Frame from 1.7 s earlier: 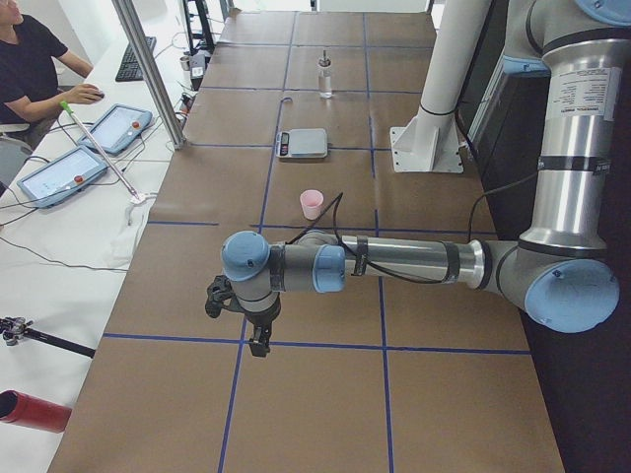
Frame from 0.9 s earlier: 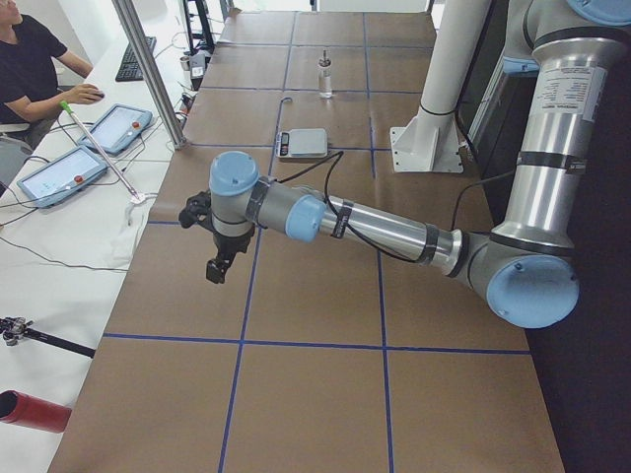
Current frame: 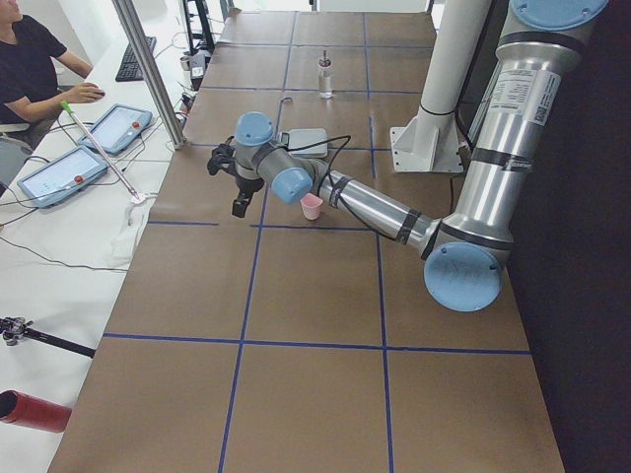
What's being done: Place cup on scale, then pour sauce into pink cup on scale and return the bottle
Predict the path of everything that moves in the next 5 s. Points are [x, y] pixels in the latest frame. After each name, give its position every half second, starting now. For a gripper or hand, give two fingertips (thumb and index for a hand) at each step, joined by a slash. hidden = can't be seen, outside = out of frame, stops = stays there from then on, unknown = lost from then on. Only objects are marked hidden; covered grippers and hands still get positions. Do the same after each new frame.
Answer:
pink cup: [312, 204] [312, 204] [312, 204] [312, 204] [310, 201] [305, 191] [300, 180] [302, 152] [304, 124] [305, 128] [306, 130]
robot's left gripper: [258, 207]/[267, 183] [300, 204]/[300, 181] [310, 219]/[308, 197] [313, 223]/[311, 202] [318, 220]/[317, 201] [316, 209]/[316, 208] [303, 182]/[303, 182] [300, 133]/[300, 133] [310, 125]/[310, 124] [311, 131]/[311, 131] [312, 132]/[309, 127]

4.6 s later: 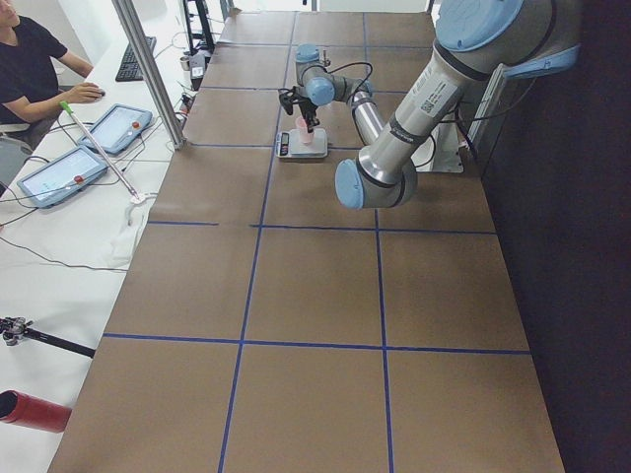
robot's left gripper: [311, 133]/[311, 132] [312, 130]/[307, 122] [296, 121]/[289, 102] [276, 131]/[272, 111] [264, 140]/[262, 120] [261, 158]/[264, 138] [256, 183]/[263, 163] stops
robot's right gripper: [307, 7]/[306, 1] [306, 6]/outside [315, 4]/outside [334, 16]/[338, 10] [347, 40]/[350, 33] [344, 62]/[345, 50] [335, 81]/[336, 69] [334, 85]/[334, 74] [332, 89]/[333, 78] [327, 88]/[327, 76] [321, 90]/[322, 79]

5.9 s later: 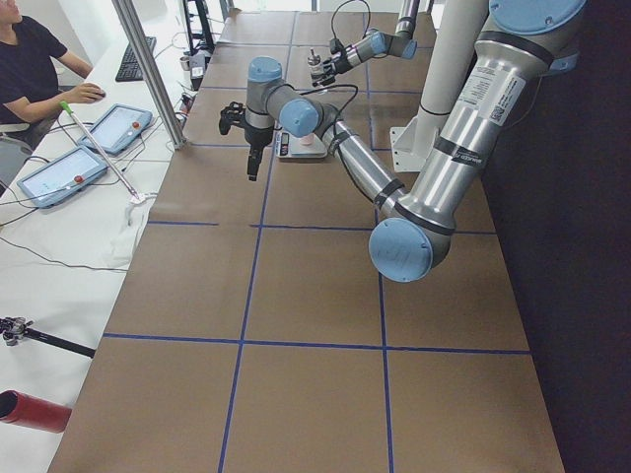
clear glass sauce bottle: [315, 72] [313, 71] [310, 72] [306, 76] [303, 79] [299, 80] [295, 81] [297, 82] [302, 86] [307, 90] [310, 91]
hand on the left: [95, 89]/[106, 93] [95, 89]/[106, 93] [95, 89]/[106, 93] [94, 88]/[103, 89] [91, 87]/[98, 81] [102, 81]/[111, 75] [111, 76]/[122, 71] stops
robot's left gripper: [253, 180]/[259, 160] [253, 183]/[259, 163] [243, 194]/[255, 175] [224, 226]/[244, 208] [218, 246]/[240, 226] [217, 250]/[239, 230] stops
robot's right gripper: [315, 87]/[314, 78] [311, 89]/[309, 78] [306, 88]/[302, 73] [303, 87]/[299, 71] [300, 87]/[296, 72] [296, 88]/[292, 75] [291, 79]/[287, 69] [290, 76]/[286, 67] [294, 86]/[290, 72] [304, 102]/[301, 86] [307, 105]/[304, 91]

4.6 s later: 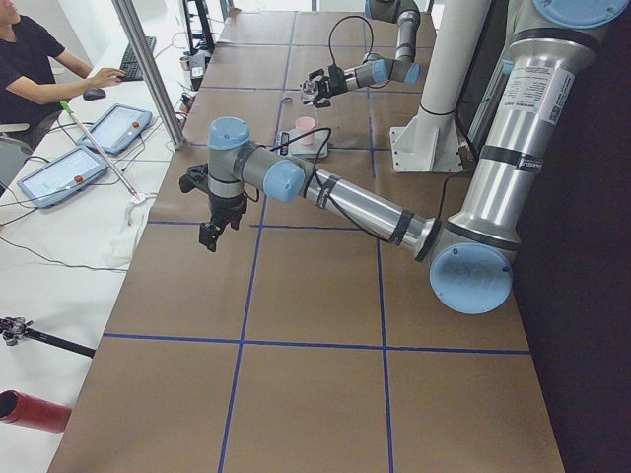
clear glass sauce bottle: [309, 91] [310, 92] [308, 86] [305, 79] [304, 75] stops
hand on the left: [114, 77]/[126, 74] [114, 77]/[126, 74] [103, 82]/[113, 79] [90, 88]/[98, 84] [86, 90]/[93, 88] [90, 90]/[99, 90] [93, 90]/[104, 93] stops
robot's right gripper: [305, 103]/[302, 88] [307, 104]/[304, 91] [302, 99]/[301, 89] [300, 91]/[299, 83] [300, 83]/[301, 75] [299, 78]/[301, 71] [298, 80]/[301, 72] [298, 80]/[301, 73] [299, 81]/[301, 74] stops

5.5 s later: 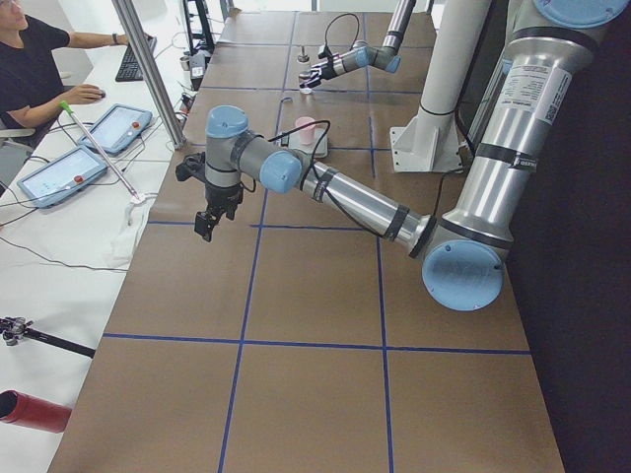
robot's left gripper: [208, 239]/[230, 220] [208, 240]/[230, 220] [208, 239]/[230, 220] [208, 238]/[230, 218] [208, 237]/[229, 217] [205, 240]/[227, 220] [206, 286]/[231, 261] [221, 322]/[246, 294] [242, 351]/[262, 319] [250, 357]/[267, 324] [249, 357]/[266, 323]
robot's right gripper: [304, 89]/[307, 79] [307, 83]/[310, 74] [310, 80]/[313, 69] [321, 74]/[324, 61] [328, 51]/[329, 38] [319, 23]/[317, 13] [315, 13]/[310, 4] [318, 16]/[314, 7] [317, 18]/[315, 11] [315, 9]/[314, 2] [316, 7]/[316, 0]

